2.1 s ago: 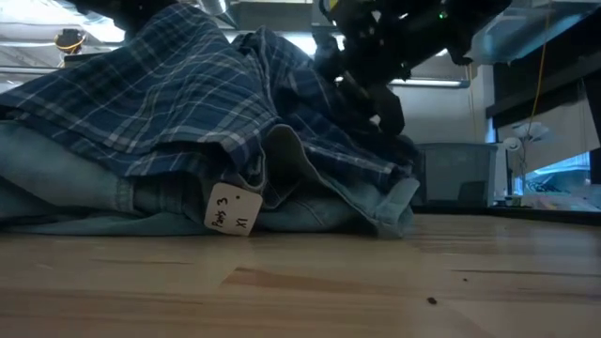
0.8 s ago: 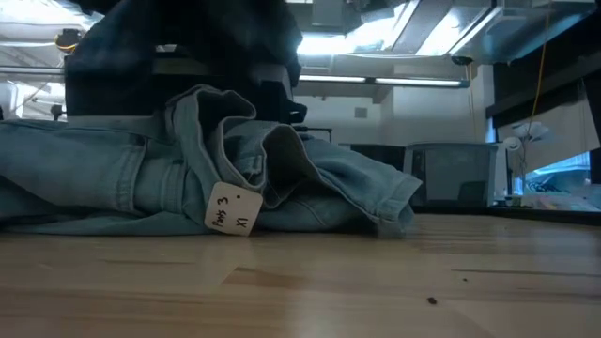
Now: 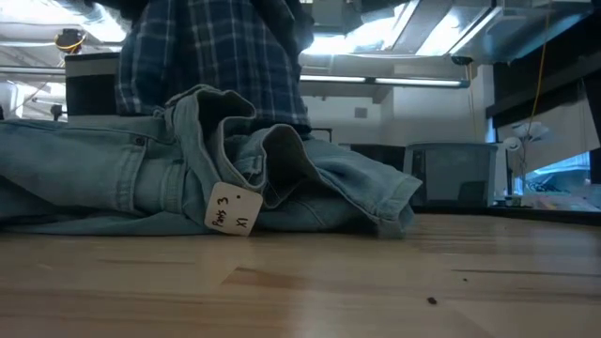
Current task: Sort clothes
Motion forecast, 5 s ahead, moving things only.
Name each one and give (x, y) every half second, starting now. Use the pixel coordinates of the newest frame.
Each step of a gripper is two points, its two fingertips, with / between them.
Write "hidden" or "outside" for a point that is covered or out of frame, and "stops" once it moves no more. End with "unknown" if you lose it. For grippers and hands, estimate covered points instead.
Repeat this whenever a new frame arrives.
blue plaid shirt: (214, 61) (177, 54) (159, 52) (162, 55) (174, 57) (174, 58) (174, 58) (168, 59) (164, 60) (174, 52) (185, 44)
robot's left gripper: (206, 29)/(209, 17) (192, 1)/outside outside outside (164, 3)/outside outside outside outside outside outside outside
robot's right gripper: outside (218, 1)/outside (222, 55)/(225, 47) (235, 47)/(235, 46) (271, 31)/(273, 21) outside (304, 30)/(294, 18) (282, 61)/(277, 43) (247, 73)/(249, 58) (286, 12)/outside outside

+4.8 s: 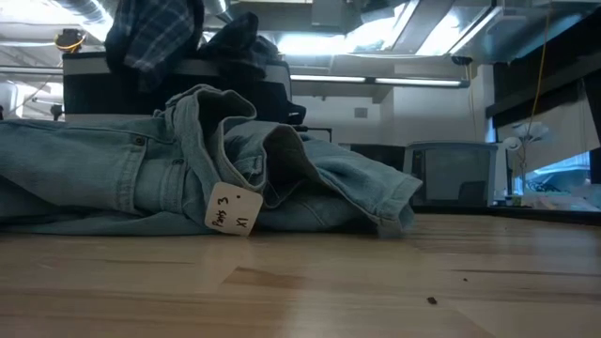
blue plaid shirt: (183, 39) (198, 41) (204, 53) (204, 65) (208, 69) (211, 73) hidden hidden hidden hidden hidden
robot's left gripper: outside outside (206, 8)/(218, 16) (199, 65)/(209, 69) (211, 42)/(219, 34) (230, 75)/(237, 70) (212, 119)/(220, 121) outside (218, 26)/(215, 12) (199, 34)/(193, 20) (201, 33)/(196, 18)
robot's right gripper: outside outside (408, 63)/(387, 31) (420, 129)/(406, 96) (403, 126)/(396, 92) (403, 126)/(396, 93) (410, 136)/(400, 102) (414, 148)/(403, 113) (414, 148)/(403, 113) (415, 150)/(403, 116) (424, 176)/(403, 147)

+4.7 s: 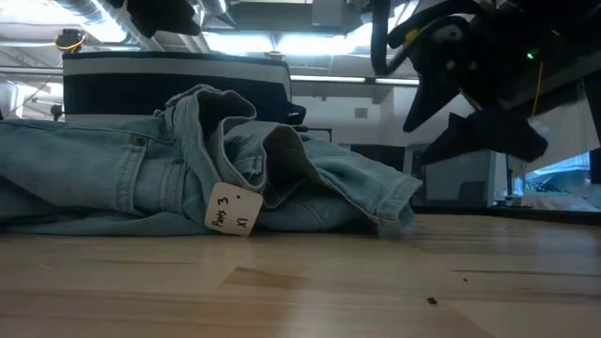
light blue jeans: (197, 173) (197, 173) (197, 173) (197, 173) (197, 173) (197, 173) (202, 172) (213, 171) (223, 170) (233, 164) (235, 161)
robot's left gripper: (199, 35)/(193, 21) (201, 33)/(196, 19) (201, 33)/(197, 19) (201, 33)/(197, 19) (197, 40)/(192, 27) (173, 70)/(169, 59) (146, 113)/(143, 105) (133, 154)/(127, 147) (155, 192)/(144, 187) (134, 181)/(104, 164) (175, 104)/(163, 91)
robot's right gripper: (420, 161)/(405, 128) (418, 177)/(396, 150) (388, 158)/(374, 136) (387, 156)/(373, 135) (387, 156)/(373, 135) (369, 145)/(362, 126) (372, 155)/(355, 130) (408, 139)/(381, 116) (407, 125)/(385, 102) (404, 122)/(381, 101) (375, 86)/(355, 77)

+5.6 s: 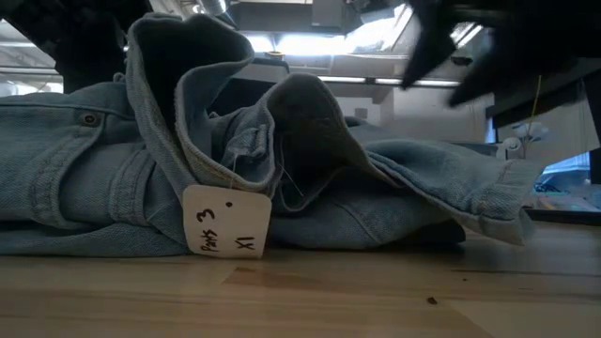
light blue jeans: (235, 161) (235, 161) (235, 161) (237, 161) (244, 164) (252, 166) (260, 168) (263, 167) (267, 156) (286, 113) (306, 70)
robot's left gripper: (167, 116)/(157, 105) (164, 151)/(154, 145) (160, 188)/(152, 187) (200, 198)/(193, 199) (244, 206)/(243, 205) (287, 189)/(291, 185) (308, 194)/(313, 190) (304, 193)/(308, 191) (243, 96)/(244, 94) (213, 59)/(212, 54) (200, 16)/(199, 8)
robot's right gripper: (442, 103)/(396, 85) outside/(520, 119) (483, 235)/(433, 170) (399, 227)/(358, 163) (349, 201)/(315, 138) (325, 201)/(288, 137) (317, 210)/(282, 153) (296, 208)/(289, 196) (322, 158)/(317, 148) (332, 58)/(329, 49) outside

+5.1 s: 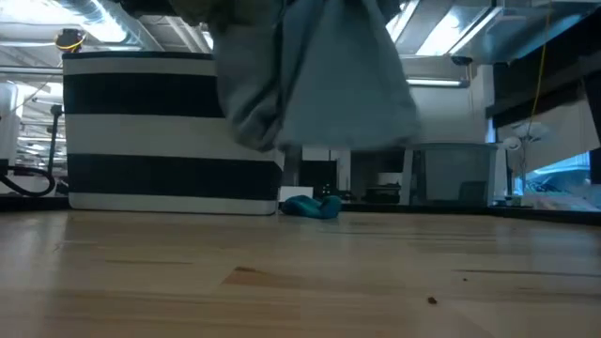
light blue jeans: (310, 61) (319, 5) (246, 19) (230, 47) (224, 48) (217, 48) (212, 49) (208, 52) (199, 59) stops
robot's left gripper: (199, 15)/(198, 7) outside outside outside outside/(174, 1) (173, 6)/(187, 11) outside (223, 17)/(227, 12) (220, 29)/(224, 24) (216, 38)/(221, 33) (215, 41)/(220, 35)
robot's right gripper: outside outside outside (249, 20)/(250, 17) (251, 54)/(256, 49) (277, 12)/(286, 3) (274, 16)/(273, 10) (299, 51)/(295, 40) (232, 47)/(235, 32) (327, 52)/(316, 44) (348, 136)/(335, 130)

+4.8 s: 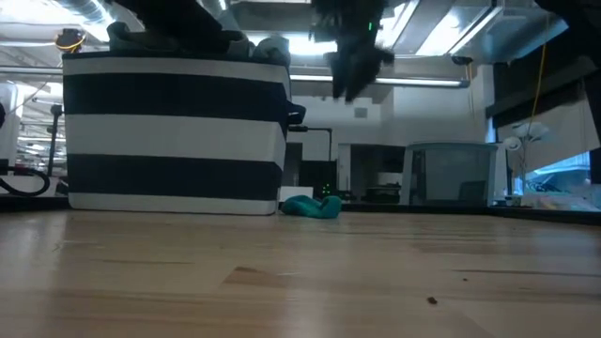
teal sock: (311, 207) (311, 207) (311, 207) (313, 206) (332, 154) (326, 58) hidden hidden (210, 8) hidden hidden
robot's left gripper: (216, 39)/(220, 34) (215, 41)/(220, 36) (216, 39)/(220, 34) (215, 39)/(220, 34) (213, 44)/(218, 40) (213, 44)/(218, 39) (221, 2)/outside outside outside outside (218, 5)/outside
robot's right gripper: (348, 101)/(336, 98) (347, 154)/(333, 146) (343, 202)/(329, 185) (332, 209)/(327, 202) (343, 145)/(343, 144) (328, 23)/(328, 23) outside outside outside (244, 13)/(247, 3) outside

